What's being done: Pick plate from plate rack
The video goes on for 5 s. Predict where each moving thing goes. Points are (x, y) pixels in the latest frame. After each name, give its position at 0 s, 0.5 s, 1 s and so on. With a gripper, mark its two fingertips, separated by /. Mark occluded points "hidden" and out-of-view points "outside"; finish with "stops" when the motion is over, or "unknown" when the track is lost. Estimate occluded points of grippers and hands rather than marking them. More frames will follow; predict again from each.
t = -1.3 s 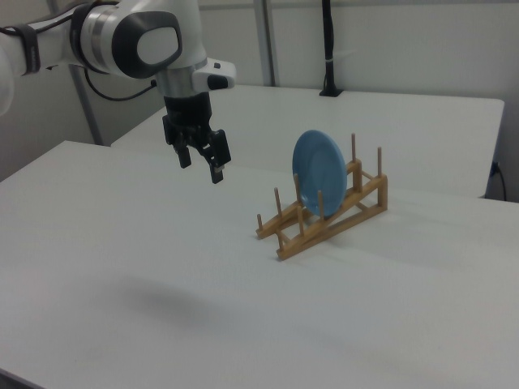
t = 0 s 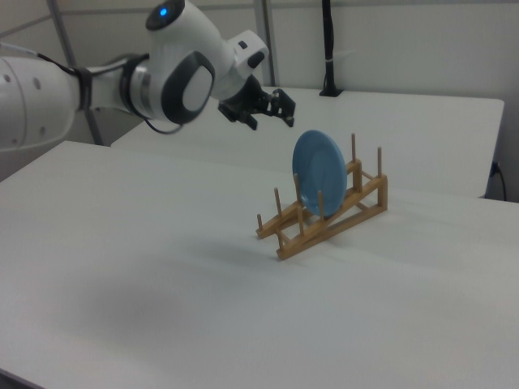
blue plate: (319, 173) (319, 173) (319, 173) (320, 173) (322, 172) (324, 171) (324, 143) (279, 158) (223, 183) (173, 209) (167, 239)
gripper: (292, 123)/(258, 127) (328, 128)/(301, 142) (343, 141)/(322, 154) (348, 144)/(333, 155) (342, 150)/(340, 152) (343, 145)/(341, 147) (345, 122)/(343, 124) (336, 95)/(333, 95) (259, 136)/(257, 135) (202, 213)/(200, 212) (195, 257)/(192, 256)

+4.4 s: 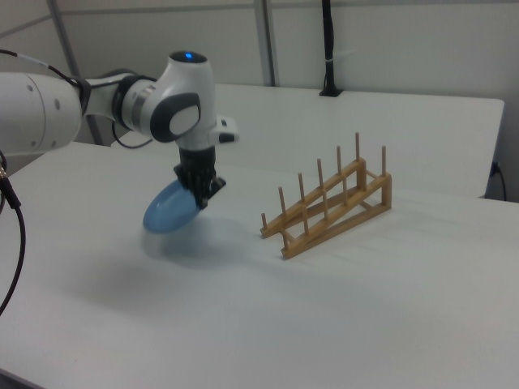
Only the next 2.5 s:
blue plate: (174, 205) (167, 235) (161, 266) stops
gripper: (205, 204)/(202, 203) (195, 253)/(193, 252) (208, 276)/(187, 268) (228, 228)/(194, 219) (224, 197)/(198, 188) (218, 191)/(192, 181)

